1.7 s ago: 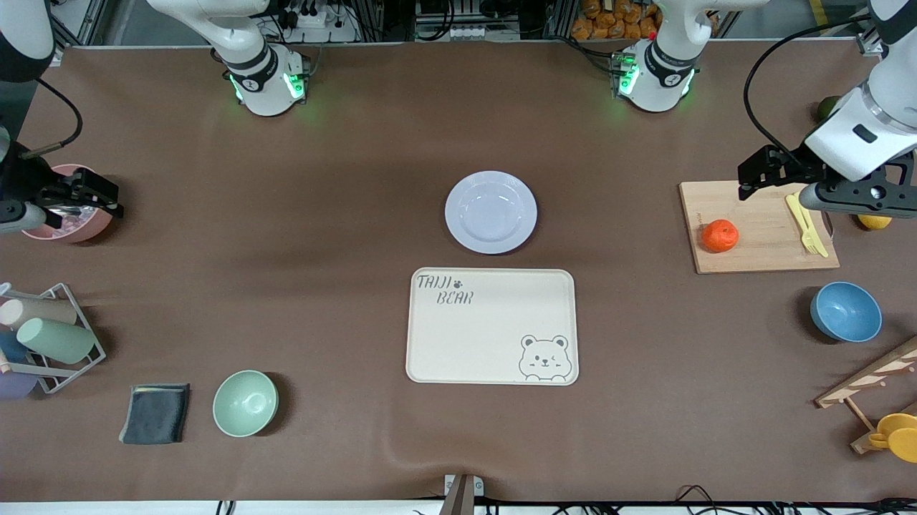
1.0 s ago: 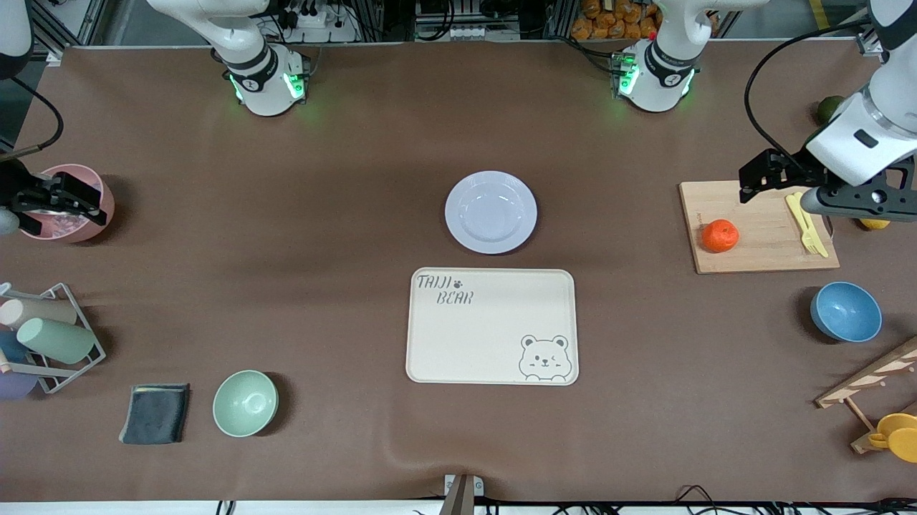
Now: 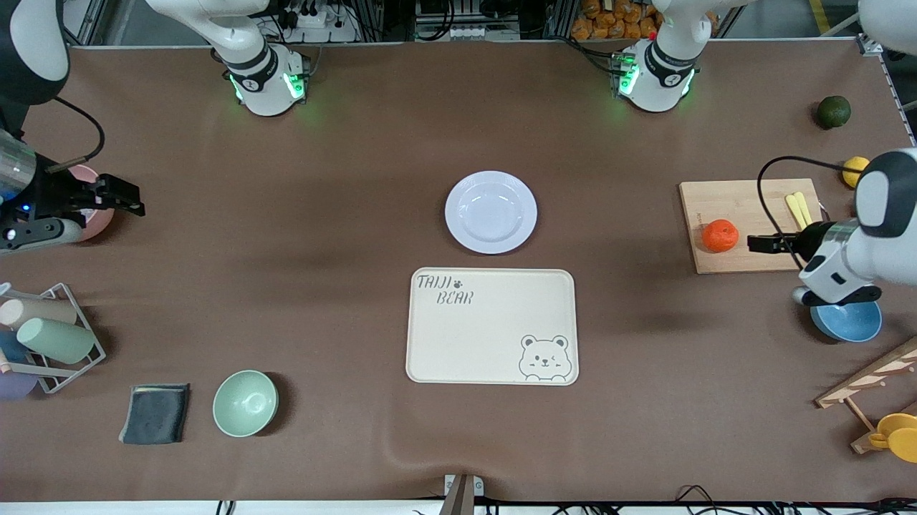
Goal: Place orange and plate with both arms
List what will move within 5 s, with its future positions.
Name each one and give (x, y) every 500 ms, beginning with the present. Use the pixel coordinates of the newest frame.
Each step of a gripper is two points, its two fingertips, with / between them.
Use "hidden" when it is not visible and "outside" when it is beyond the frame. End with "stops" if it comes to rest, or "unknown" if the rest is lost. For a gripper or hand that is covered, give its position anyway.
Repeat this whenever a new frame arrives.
orange: (721, 236) (721, 236) (721, 236) (721, 236) (720, 238) (704, 242) (628, 236) hidden hidden hidden (480, 197)
robot's left gripper: (750, 241)/(794, 237) (728, 249)/(768, 245) (710, 238)/(747, 234) (702, 234)/(737, 230) (708, 239)/(735, 237) (694, 242)/(724, 240) (603, 236)/(633, 231) (517, 231)/(546, 225) (480, 221)/(508, 217) (472, 211)/(499, 207) (474, 216)/(511, 210)
robot's right gripper: (87, 222)/(141, 211) (121, 230)/(168, 218) (166, 239)/(205, 227) (216, 240)/(247, 230) (255, 241)/(281, 234) (284, 236)/(304, 232) (318, 229)/(336, 224) (346, 231)/(362, 223) (378, 226)/(393, 217) (393, 219)/(408, 209) (400, 217)/(415, 208)

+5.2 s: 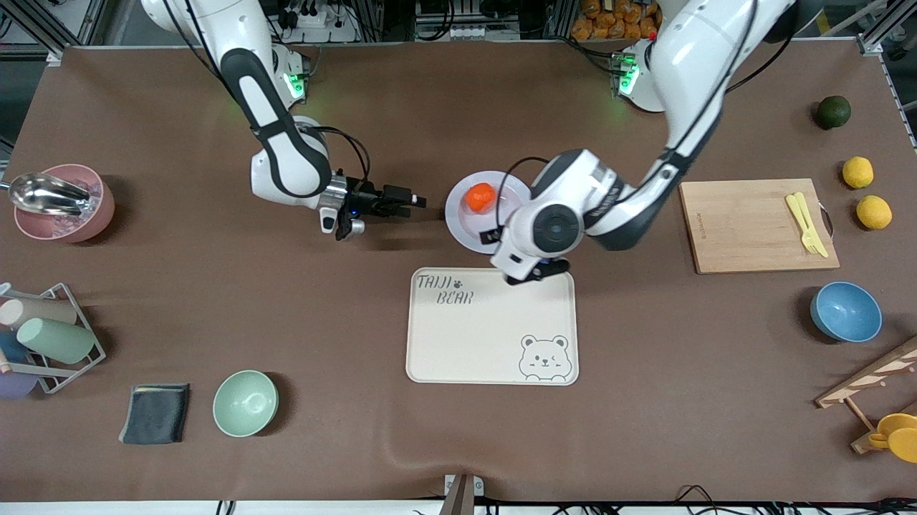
orange: (480, 197) (480, 197) (480, 197) (482, 199) (496, 213) (516, 233) (518, 272) (512, 310) (507, 326) stops
white round plate: (491, 212) (491, 212) (491, 212) (492, 212) (498, 214) (505, 224) (505, 261) (500, 299) (496, 315) stops
robot's left gripper: (493, 235)/(531, 225) (584, 291)/(622, 272) (641, 310)/(682, 294) (680, 301)/(727, 291) (719, 267)/(771, 263) (757, 201)/(815, 203) (745, 181)/(805, 186) (747, 187)/(808, 192) stops
robot's right gripper: (411, 212)/(426, 203) (424, 212)/(436, 205) (443, 209)/(453, 204) (452, 209)/(456, 207) (459, 209)/(459, 208) (465, 214)/(466, 214) (470, 235)/(470, 235) (461, 289)/(462, 289) (457, 298)/(458, 298) (440, 300)/(448, 303) (418, 307)/(429, 312)

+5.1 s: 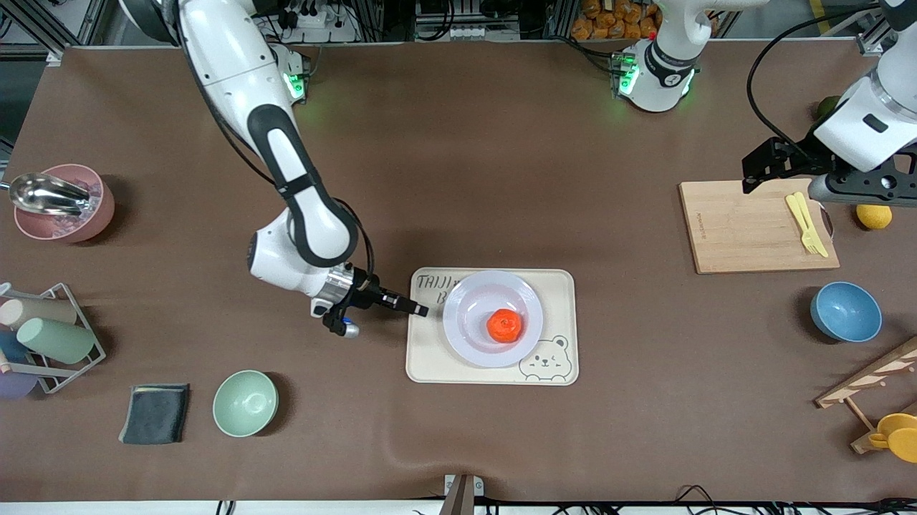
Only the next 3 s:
robot's left gripper: (746, 189)/(807, 194) (767, 192)/(827, 194) stops
robot's right gripper: (413, 308)/(425, 312) (339, 316)/(352, 321) (254, 312)/(278, 314) (184, 292)/(219, 285) (93, 244)/(142, 232) (67, 214)/(121, 205) (48, 216)/(107, 206)

